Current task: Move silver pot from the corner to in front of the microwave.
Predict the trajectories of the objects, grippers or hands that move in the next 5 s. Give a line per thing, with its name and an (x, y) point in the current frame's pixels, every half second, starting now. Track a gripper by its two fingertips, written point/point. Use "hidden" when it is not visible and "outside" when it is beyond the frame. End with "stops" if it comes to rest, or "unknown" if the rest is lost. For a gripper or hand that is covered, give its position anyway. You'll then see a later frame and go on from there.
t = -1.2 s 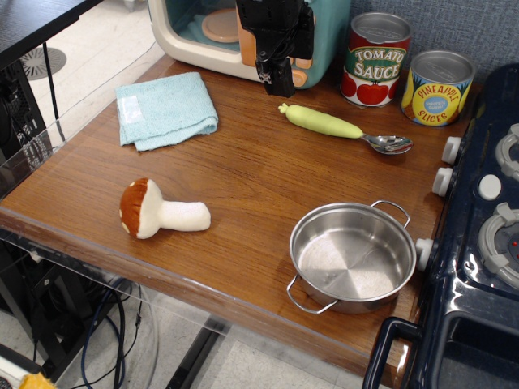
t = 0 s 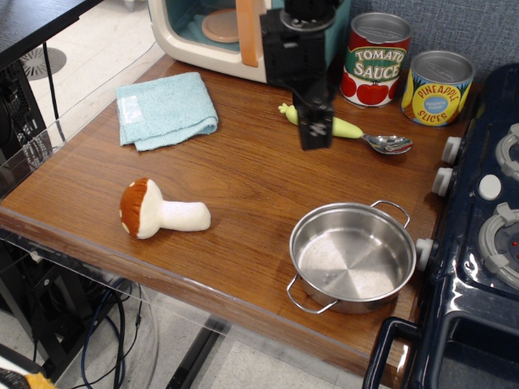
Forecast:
silver pot: (352, 258) (352, 258) (352, 258) (350, 254) (346, 248) (324, 203) (275, 141) (227, 113) (200, 103) (191, 103) (190, 104)
black robot gripper: (316, 148)/(300, 115) (325, 189)/(305, 157) (334, 231)/(311, 199) (331, 239)/(313, 216) (321, 226)/(312, 216) (294, 186)/(288, 181) (242, 135)/(235, 130) (194, 109)/(187, 106) (170, 99)/(162, 96) (169, 104)/(150, 96) (178, 114)/(140, 100)

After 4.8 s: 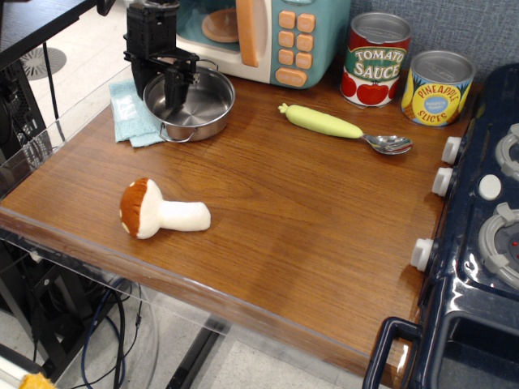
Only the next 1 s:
black robot gripper: (174, 109)/(144, 97) (175, 83)/(138, 65) (173, 51)/(136, 28)

